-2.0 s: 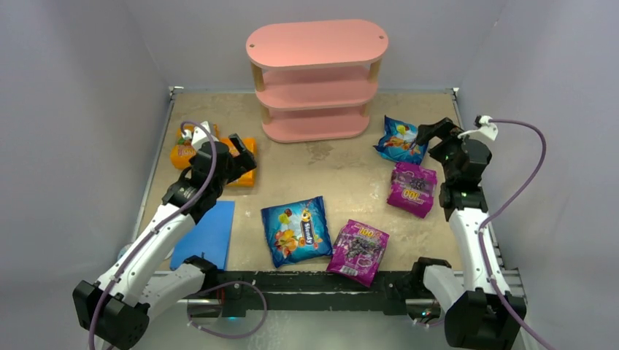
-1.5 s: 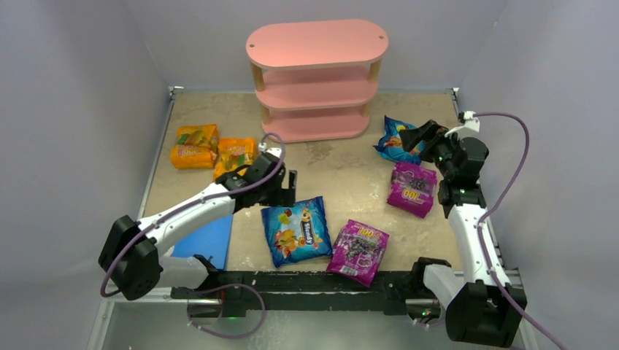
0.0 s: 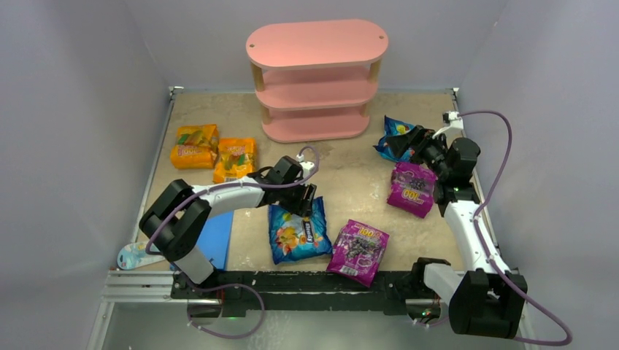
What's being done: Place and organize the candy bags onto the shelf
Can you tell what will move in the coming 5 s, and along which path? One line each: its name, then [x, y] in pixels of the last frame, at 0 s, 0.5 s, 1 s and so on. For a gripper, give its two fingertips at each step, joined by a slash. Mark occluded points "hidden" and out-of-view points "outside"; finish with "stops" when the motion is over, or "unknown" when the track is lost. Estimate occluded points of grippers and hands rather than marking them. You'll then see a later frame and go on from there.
blue candy bag: [298, 230] [295, 220] [296, 182] [299, 148] [301, 149] [305, 150] [317, 152] [332, 147] [326, 132] [327, 127] [329, 128]
robot's left gripper: [301, 211]/[312, 216] [300, 206]/[302, 206] [285, 150]/[287, 149] [283, 131]/[284, 130] [286, 133]/[286, 131] [285, 133]/[285, 132] [244, 150]/[267, 131] [223, 163]/[250, 147] stops
robot's right gripper: [387, 137]/[408, 139] [376, 140]/[396, 140] [346, 155]/[362, 145] [319, 168]/[330, 158] [306, 169]/[317, 163] [309, 157]/[311, 156] [331, 157]/[333, 157] [334, 144]/[335, 144] [329, 129]/[330, 129] [337, 120]/[341, 122] [346, 115]/[360, 120]

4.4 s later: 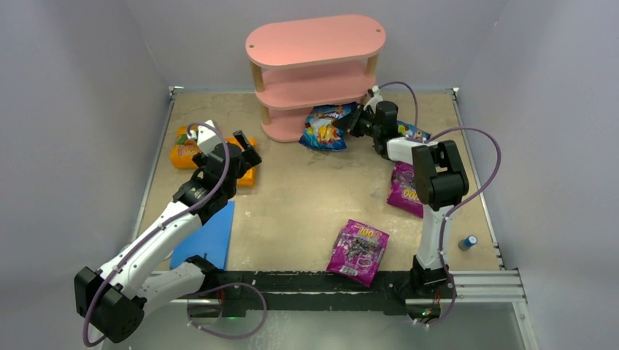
blue candy bag: [327, 127] [329, 127] [330, 128] [332, 128] [332, 124] [326, 119] [313, 116] [299, 119] stops
robot's left gripper: [225, 162]/[252, 147] [226, 163]/[253, 149] [226, 164]/[253, 150] [220, 168]/[247, 154] [211, 171]/[240, 156] [208, 172]/[236, 156] stops
robot's right gripper: [335, 123]/[337, 124] [345, 116]/[354, 119] [351, 123]/[376, 119] [331, 156]/[339, 132] [334, 142]/[337, 133] [336, 128]/[336, 127] [314, 116]/[314, 116] [294, 118]/[295, 115] [292, 134]/[299, 120] [283, 126]/[298, 114] [276, 114]/[294, 115]

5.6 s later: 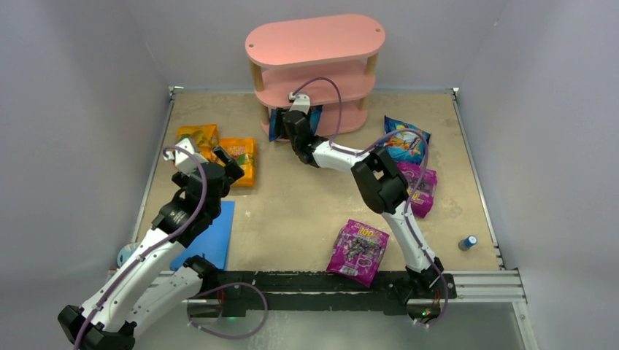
blue candy bag: [402, 141] [402, 141] [402, 141] [402, 141] [402, 141] [402, 141] [402, 141] [402, 141] [402, 141] [402, 142] [355, 152]
robot's left gripper: [206, 176]/[233, 159] [207, 176]/[234, 159] [208, 176]/[235, 160] [210, 177]/[237, 160] [210, 177]/[237, 160] [211, 177]/[238, 161] [211, 177]/[238, 161] [216, 174]/[243, 159] [219, 174]/[246, 160] [224, 172]/[251, 159] [251, 162]/[278, 160]
robot's right gripper: [279, 123]/[297, 123] [281, 127]/[303, 125] [286, 131]/[310, 124] [326, 121]/[346, 122] [315, 121]/[325, 121] [303, 122]/[311, 121] [312, 125]/[335, 123] [406, 119]/[430, 132] [409, 140]/[428, 153] [411, 143]/[416, 146] [367, 135]/[369, 132]

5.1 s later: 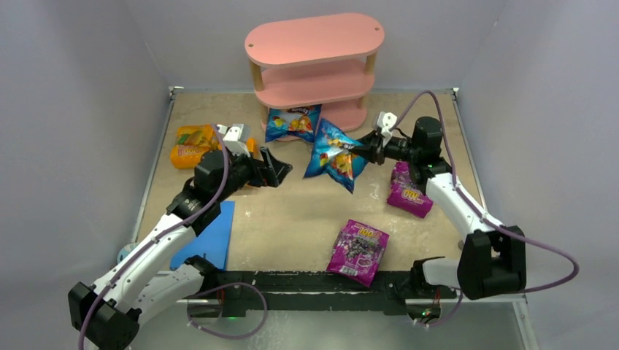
blue candy bag: [338, 156] [326, 181] [326, 188] [310, 183] [289, 162] [291, 136] [300, 131] [302, 132] [303, 136] [325, 143] [346, 140]
robot's left gripper: [267, 163]/[291, 166] [296, 170]/[312, 180] [313, 180]/[320, 186] [307, 183]/[309, 184] [277, 155]/[280, 154] [289, 127]/[291, 126] [300, 123]/[301, 123] [300, 131]/[301, 131] [290, 141]/[292, 141] [259, 159]/[279, 150] [246, 171]/[271, 159]
robot's right gripper: [350, 146]/[352, 142] [336, 172]/[335, 167] [333, 172]/[333, 167] [331, 161]/[336, 129] [334, 141]/[349, 136] [310, 154]/[315, 156] [323, 140]/[317, 145] [322, 134]/[313, 141] [317, 135]/[315, 136] [338, 133]/[338, 133] [360, 133]/[360, 133]

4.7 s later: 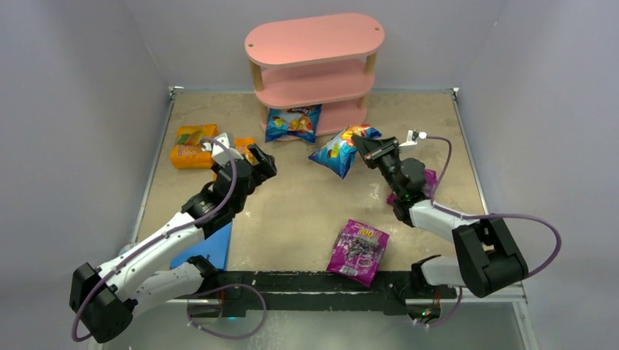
blue candy bag: [342, 149] [350, 131] [348, 124] [345, 122] [343, 125] [342, 129] [341, 131] [341, 131] [341, 131] [341, 129] [344, 122]
robot's left gripper: [248, 168]/[272, 157] [245, 169]/[271, 157] [245, 167]/[272, 156] [248, 167]/[274, 157] [247, 168]/[274, 158] [247, 169]/[274, 159] [240, 169]/[268, 159] [228, 167]/[256, 155] [223, 170]/[252, 158] stops
robot's right gripper: [353, 135]/[353, 136] [360, 124]/[360, 124] [357, 106]/[357, 106] [352, 115]/[352, 115] [348, 125]/[348, 126] [344, 132]/[357, 146] [361, 136]/[386, 122] [343, 152]/[337, 127] [345, 156]/[339, 133] [339, 143]/[337, 126] [340, 130]/[340, 129]

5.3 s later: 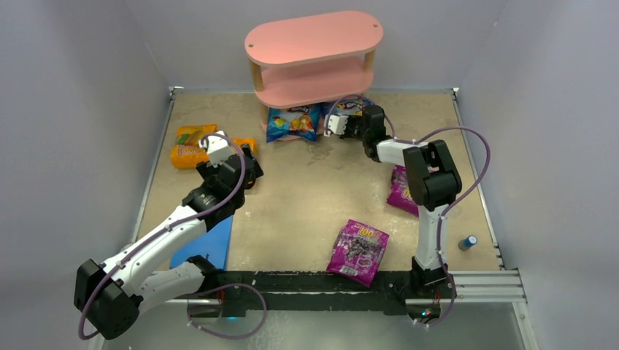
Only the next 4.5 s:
robot's right gripper: [346, 117]/[346, 116] [344, 108]/[344, 107] [335, 112]/[335, 110] [338, 122]/[338, 103] [348, 126]/[359, 101] [368, 95]/[390, 101] [355, 115]/[372, 124] [344, 114]/[360, 122] [351, 117]/[355, 118] [349, 113]/[352, 111]

